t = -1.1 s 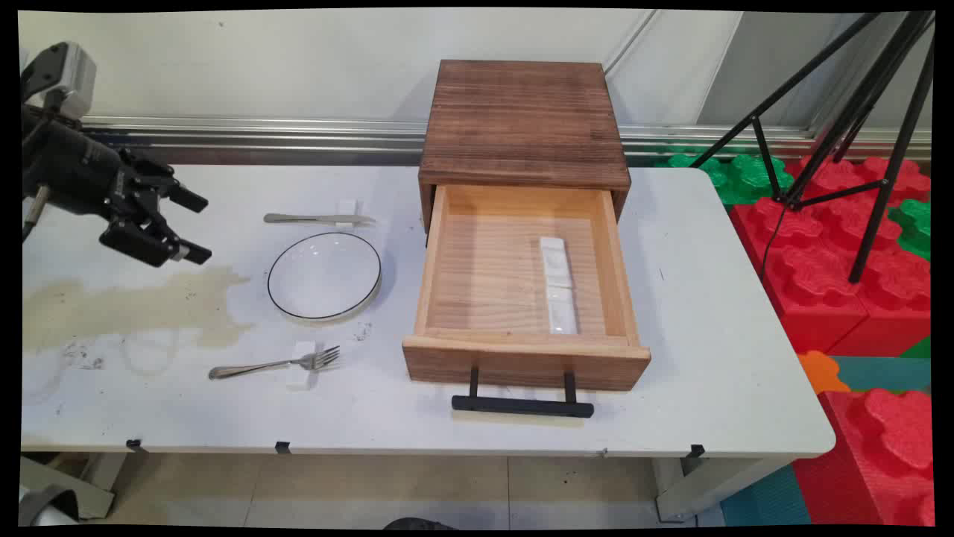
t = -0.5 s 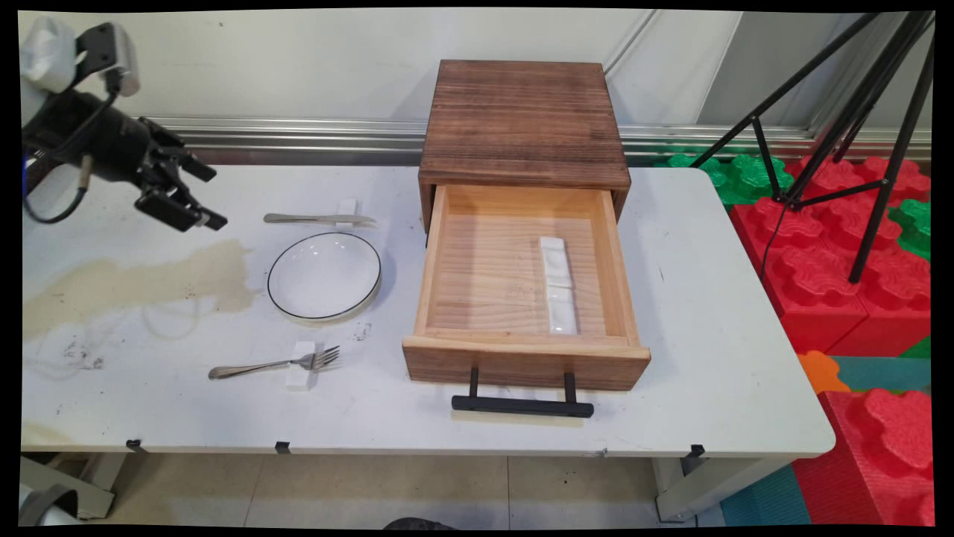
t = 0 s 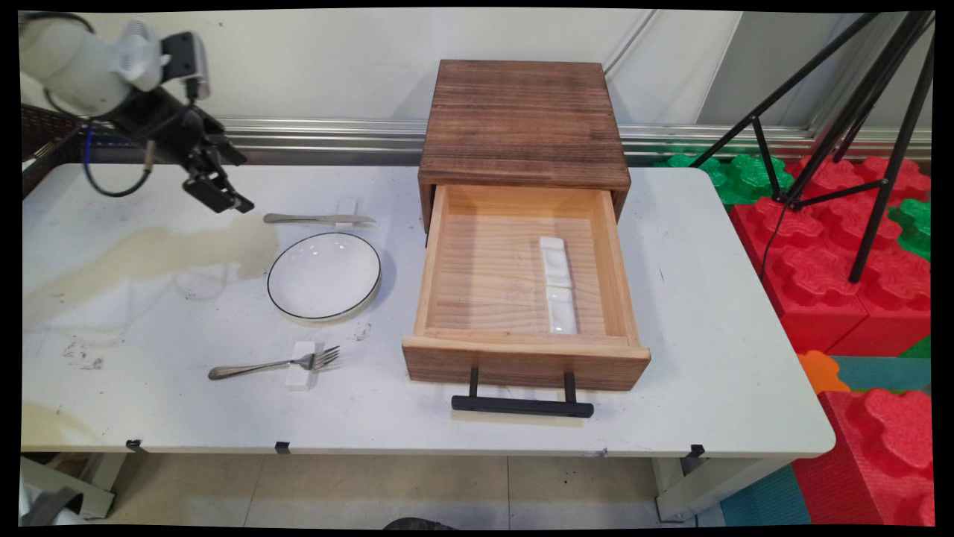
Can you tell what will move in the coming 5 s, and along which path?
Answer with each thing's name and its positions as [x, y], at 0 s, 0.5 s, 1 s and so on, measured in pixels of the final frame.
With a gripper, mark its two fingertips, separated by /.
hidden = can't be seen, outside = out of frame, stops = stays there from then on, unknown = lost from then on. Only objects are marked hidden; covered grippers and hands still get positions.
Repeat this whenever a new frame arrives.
silver table knife: [319, 219] [319, 219] [319, 219] [319, 219] [319, 219] [319, 219] [314, 213] [305, 189] [323, 165] [354, 141] [385, 117]
black robot gripper: [250, 209]/[243, 163] [282, 209]/[279, 165] [303, 215]/[306, 173] [313, 224]/[319, 187] [317, 225]/[322, 199] [321, 226]/[324, 211] [317, 218]/[320, 210] [310, 193]/[313, 186] [327, 170]/[330, 162] [357, 148]/[360, 139] [387, 125]/[390, 116]

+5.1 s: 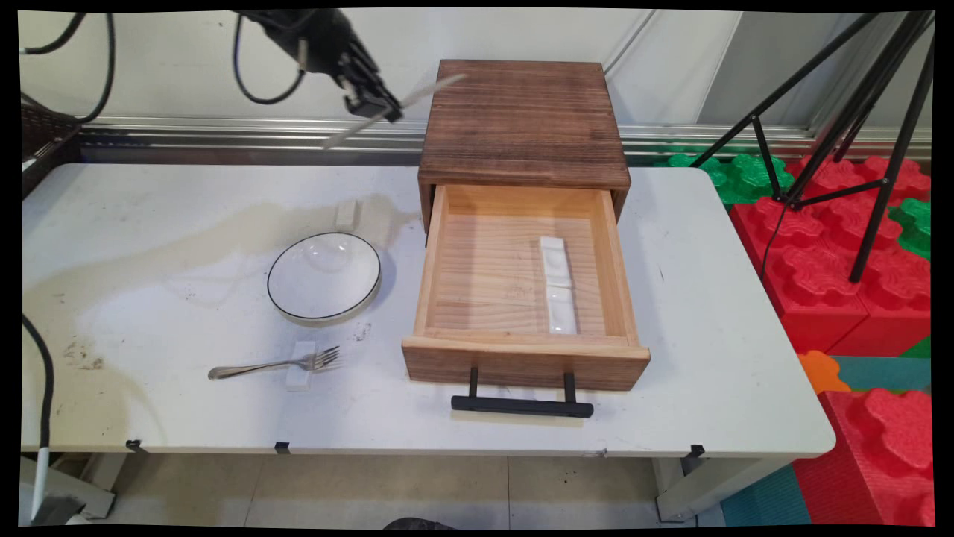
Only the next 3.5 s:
silver table knife: [394, 110] [453, 131] [503, 161] [526, 191] [537, 218] [528, 238] [521, 249] [521, 258]
black robot gripper: [395, 119]/[398, 110] [452, 140]/[455, 131] [502, 170]/[505, 161] [526, 200]/[529, 191] [537, 227]/[538, 218] [529, 246]/[530, 237] [523, 256]/[524, 247] [523, 263]/[524, 254]

